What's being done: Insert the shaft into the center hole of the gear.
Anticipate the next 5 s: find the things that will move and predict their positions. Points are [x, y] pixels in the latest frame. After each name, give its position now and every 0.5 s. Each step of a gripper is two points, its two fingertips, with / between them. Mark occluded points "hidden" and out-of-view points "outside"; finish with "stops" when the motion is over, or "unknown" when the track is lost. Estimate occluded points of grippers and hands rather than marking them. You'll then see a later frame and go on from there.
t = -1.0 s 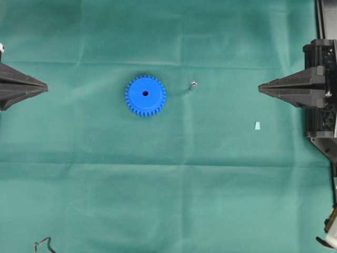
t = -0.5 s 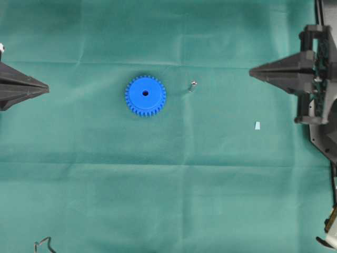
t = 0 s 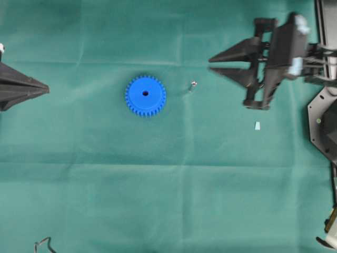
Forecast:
small metal shaft: [193, 86] [193, 86] [193, 84] [193, 82] [192, 75] [189, 72] [172, 77] [155, 83] [142, 87] stops
robot's right gripper: [209, 71]/[212, 54] [189, 88]/[196, 61] [188, 90]/[194, 66] [192, 84]/[194, 78] [191, 77]/[193, 70] [196, 72]/[198, 65] [159, 80]/[161, 72] [140, 82]/[141, 75] [139, 89]/[140, 82] stops

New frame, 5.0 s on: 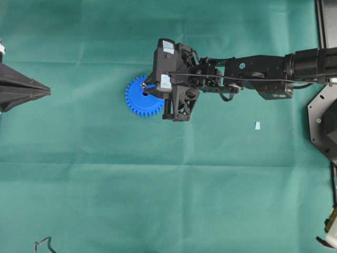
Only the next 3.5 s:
robot's right gripper: [141, 90]/[143, 83] [143, 91]/[145, 84] [144, 89]/[146, 82] [144, 88]/[145, 81] [142, 93]/[143, 86] [143, 96]/[145, 89] [143, 96]/[144, 89] [143, 104]/[148, 84]

